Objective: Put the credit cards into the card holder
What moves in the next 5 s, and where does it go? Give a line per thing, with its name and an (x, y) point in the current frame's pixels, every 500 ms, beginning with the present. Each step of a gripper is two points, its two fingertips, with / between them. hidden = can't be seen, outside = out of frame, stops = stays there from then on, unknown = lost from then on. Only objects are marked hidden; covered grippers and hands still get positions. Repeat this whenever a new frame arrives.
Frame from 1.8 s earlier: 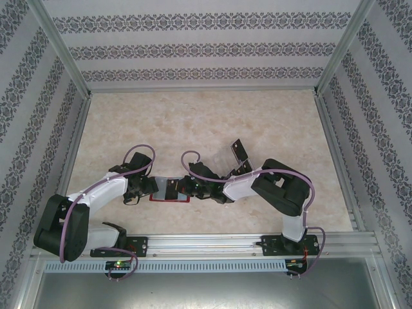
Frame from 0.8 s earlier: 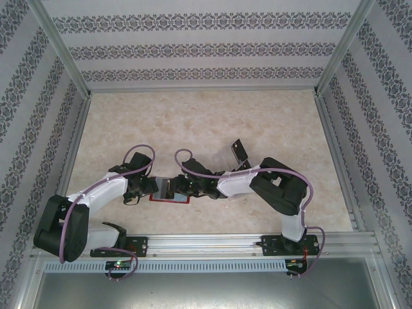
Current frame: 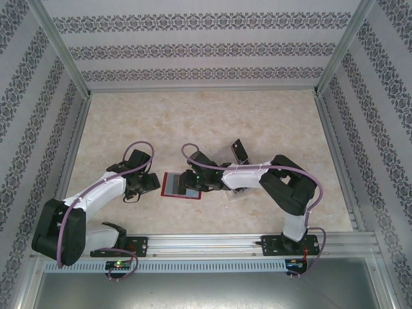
black credit card: (180, 185) (177, 186) (174, 186) (173, 187) (173, 187) (173, 187) (169, 186) stops
robot's right gripper: (181, 183)/(188, 185) (183, 186)/(187, 187) (177, 186)/(181, 186) (175, 189)/(183, 189) (172, 189)/(180, 188) (174, 190)/(181, 190) (169, 191)/(176, 191) (168, 191)/(176, 190) (170, 189)/(177, 189) (169, 189)/(176, 188) (166, 188)/(173, 188)

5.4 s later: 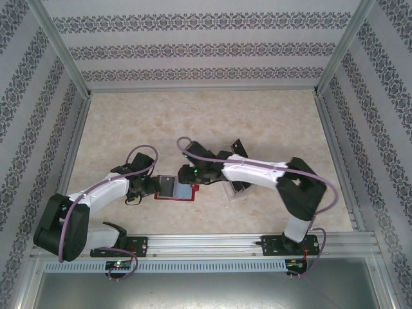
robot's left gripper: (138, 195)/(156, 189) (138, 195)/(156, 189) (138, 195)/(156, 189) (139, 195)/(157, 189) (142, 195)/(160, 190) (142, 195)/(160, 190) (142, 195)/(160, 190) (142, 195)/(160, 190) (136, 186)/(154, 178) (128, 181)/(145, 171) (132, 184)/(149, 174)
robot's right gripper: (181, 179)/(189, 179) (228, 170)/(236, 169) (199, 185)/(206, 184) (183, 189)/(190, 188) (190, 181)/(197, 181) (187, 193)/(194, 193) (186, 193)/(193, 193) (179, 190)/(185, 191) (169, 183)/(176, 184) (162, 189)/(170, 189) (171, 177)/(182, 177)

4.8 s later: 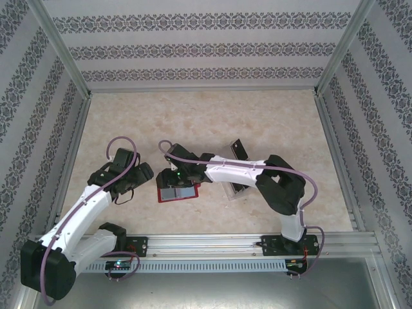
black credit card: (236, 182) (236, 182) (236, 182) (236, 182) (236, 182) (236, 182) (236, 182) (235, 181) (223, 179) (204, 177) (185, 175)
robot's left gripper: (130, 182)/(147, 173) (138, 190)/(155, 182) (143, 198)/(161, 191) (143, 198)/(161, 192) (143, 198)/(161, 191) (143, 198)/(161, 192) (143, 198)/(161, 192) (143, 198)/(161, 192) (143, 198)/(161, 192) (143, 196)/(161, 190) (142, 194)/(159, 188)
robot's right gripper: (160, 185)/(171, 184) (210, 167)/(220, 167) (231, 177)/(239, 176) (233, 179)/(241, 178) (233, 179)/(241, 177) (234, 180)/(241, 178) (236, 181)/(240, 180) (236, 179)/(236, 179) (235, 175)/(236, 175) (214, 166)/(215, 166) (188, 176)/(189, 176)

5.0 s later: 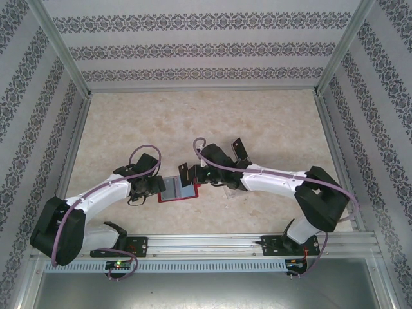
black credit card: (185, 175) (180, 182) (180, 184) (178, 185) (178, 186) (177, 187) (176, 187) (175, 187) stops
robot's left gripper: (142, 194)/(159, 188) (140, 197)/(158, 190) (139, 197)/(157, 191) (139, 197)/(157, 191) (136, 192)/(155, 187) (135, 197)/(154, 192) (134, 199)/(153, 194) (135, 195)/(154, 189) (130, 197)/(149, 189) (128, 200)/(148, 192) (129, 203)/(148, 195)
robot's right gripper: (189, 176)/(189, 176) (183, 182)/(184, 182) (184, 184)/(184, 184) (182, 185)/(182, 185) (182, 185)/(182, 185) (181, 187)/(182, 187) (180, 187)/(180, 187) stops

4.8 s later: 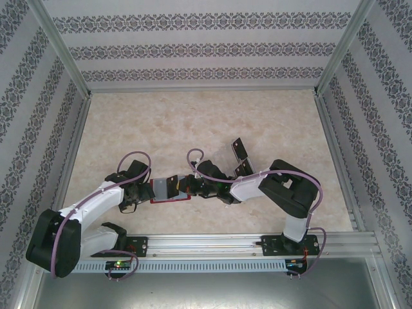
black credit card: (173, 187) (172, 187) (172, 188) (172, 188) (173, 188) (171, 188) (170, 188) (167, 189) (165, 190) stops
robot's right gripper: (177, 187)/(178, 187) (177, 188)/(178, 188) (175, 188)/(176, 188) (177, 189)/(178, 189) (178, 189)/(178, 189) (178, 188)/(178, 188) (175, 188)/(176, 188) (173, 189)/(173, 189) (171, 191)/(171, 191) (165, 194)/(172, 194) (164, 195)/(172, 196)

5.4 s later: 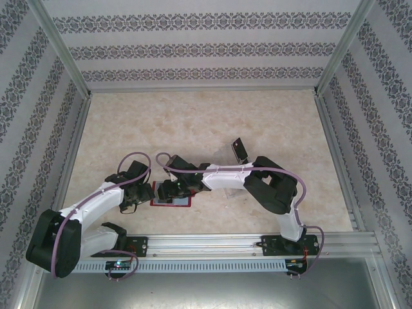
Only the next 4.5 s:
red card holder: (171, 194) (172, 194) (173, 194) (174, 195) (178, 197) (178, 197) (174, 196) (172, 196) (179, 188) (182, 186)
black credit card: (161, 192) (162, 193) (162, 194) (164, 196) (167, 198) (167, 198) (164, 197) (162, 194) (169, 186) (173, 184)
black credit card: (165, 193) (166, 194) (168, 194) (170, 195) (173, 196) (173, 196) (169, 196) (167, 195) (175, 186) (179, 185)
robot's left gripper: (129, 203)/(148, 196) (129, 203)/(148, 196) (130, 203)/(148, 196) (130, 203)/(148, 196) (130, 203)/(148, 196) (130, 203)/(148, 196) (130, 203)/(148, 196) (130, 203)/(148, 196) (138, 192)/(156, 185) (144, 191)/(162, 185)
robot's right gripper: (161, 197)/(169, 196) (167, 197)/(176, 197) (168, 198)/(177, 197) (164, 197)/(173, 195) (171, 198)/(180, 197) (174, 198)/(183, 197) (169, 200)/(178, 198) (167, 202)/(176, 199) (175, 192)/(184, 190) (177, 190)/(186, 189)

